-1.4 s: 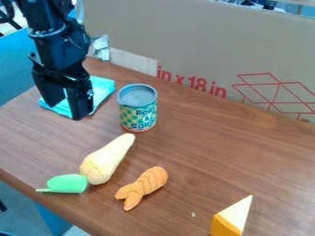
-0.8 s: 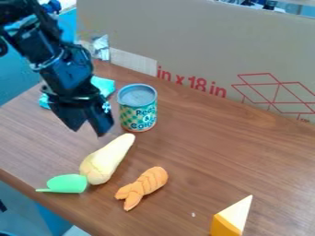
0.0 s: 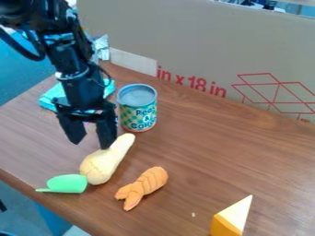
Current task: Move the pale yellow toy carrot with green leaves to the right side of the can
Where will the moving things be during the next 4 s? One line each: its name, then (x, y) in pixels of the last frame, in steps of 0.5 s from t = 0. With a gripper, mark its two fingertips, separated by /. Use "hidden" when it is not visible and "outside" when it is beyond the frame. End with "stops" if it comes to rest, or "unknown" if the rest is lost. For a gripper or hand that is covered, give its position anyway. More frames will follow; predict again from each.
pale yellow toy carrot with green leaves: (96, 166) (96, 166) (78, 162) (124, 125) (212, 105) (227, 110) (209, 133) (206, 135) (204, 136)
black robot gripper: (77, 142)/(106, 147) (84, 151)/(113, 156) (75, 159)/(105, 172) (125, 125)/(147, 139) (209, 108)/(225, 122) (226, 113)/(239, 127) (211, 134)/(221, 148) (212, 123)/(228, 140) (193, 107)/(214, 126)

